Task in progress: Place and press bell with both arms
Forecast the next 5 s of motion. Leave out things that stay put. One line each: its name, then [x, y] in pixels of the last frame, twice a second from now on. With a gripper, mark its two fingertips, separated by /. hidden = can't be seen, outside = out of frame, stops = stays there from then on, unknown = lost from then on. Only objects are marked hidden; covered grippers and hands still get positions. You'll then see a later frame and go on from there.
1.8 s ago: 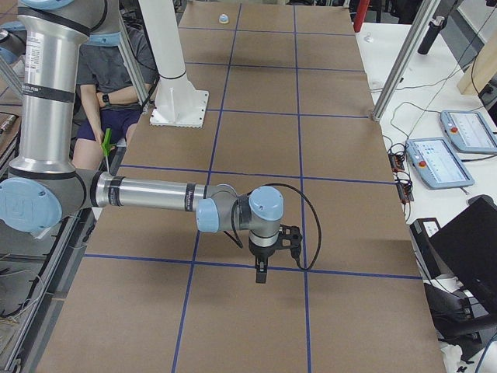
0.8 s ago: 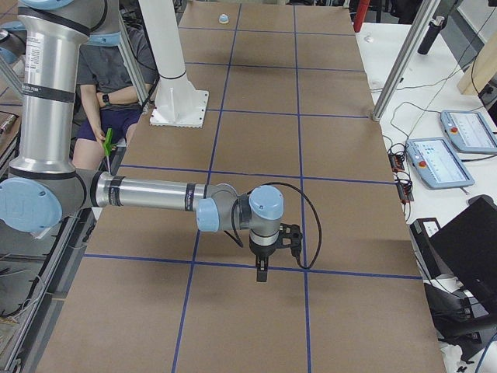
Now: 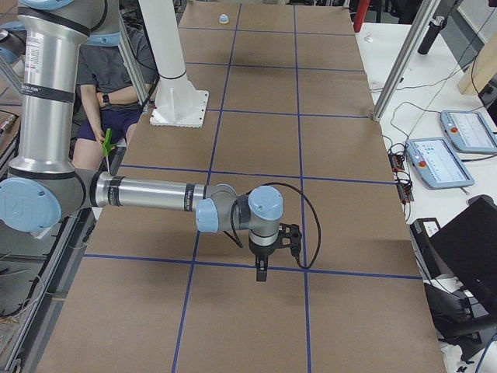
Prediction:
robot's left gripper: outside outside [286, 2]/[279, 9] [276, 12]/[270, 19] [257, 15]/[252, 20] [237, 14]/[233, 19] [228, 15]/[224, 21] [224, 17]/[220, 23] [223, 18]/[219, 24] [223, 20]/[218, 26] [223, 22]/[218, 28]

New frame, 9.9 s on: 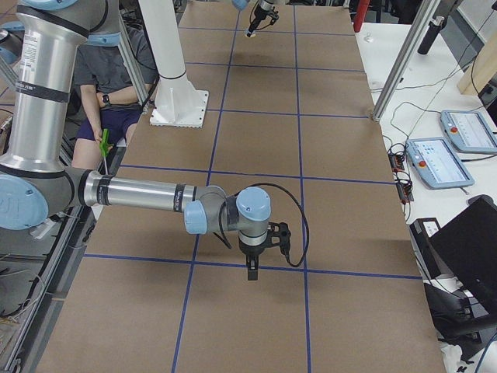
blue and white bell: [250, 33] [261, 49] [267, 65] [270, 83] [273, 100] [275, 109] [275, 112] [276, 113] [276, 113] hidden hidden
robot's left gripper: [247, 37]/[243, 41] [259, 49]/[257, 54] [270, 72]/[269, 78] [275, 97]/[275, 104] [272, 105]/[273, 113] [273, 107]/[273, 114] [273, 107]/[273, 117] [275, 103]/[275, 113] [282, 85]/[283, 94] [280, 62]/[279, 69] [277, 39]/[273, 45]
robot's right gripper: [252, 250]/[253, 276] [250, 252]/[250, 278] [249, 253]/[249, 279] [248, 254]/[248, 280] [248, 254]/[248, 280] [248, 254]/[248, 280] [248, 254]/[248, 280] [249, 254]/[249, 280] [259, 245]/[261, 271] [272, 225]/[277, 250] [286, 192]/[295, 215]

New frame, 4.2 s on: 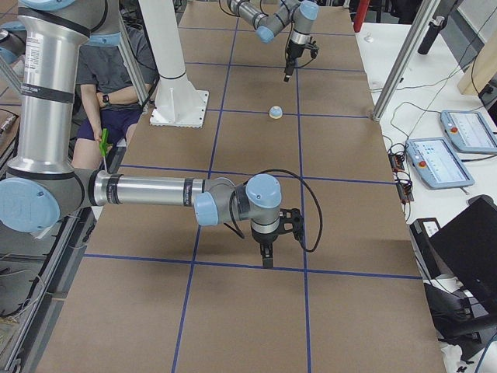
robot's left gripper: [283, 76]/[283, 83] [279, 51]/[276, 57] [276, 30]/[271, 36] [272, 8]/[266, 16] outside/[265, 1] outside stops
robot's right gripper: [265, 238]/[268, 263] [278, 212]/[284, 236] [288, 177]/[297, 200] [292, 141]/[298, 162] [289, 112]/[292, 131] [280, 98]/[280, 113] [281, 102]/[281, 107] [277, 105]/[277, 105] stops

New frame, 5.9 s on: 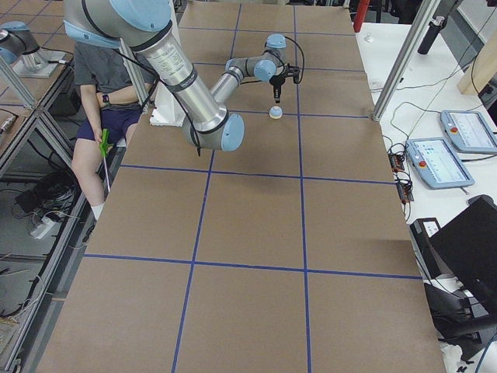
robot's right gripper: [277, 103]/[277, 103] [285, 102]/[285, 102] [299, 113]/[300, 125] [307, 146]/[312, 162] [297, 198]/[307, 219] [264, 245]/[269, 271] [253, 254]/[255, 282] stops

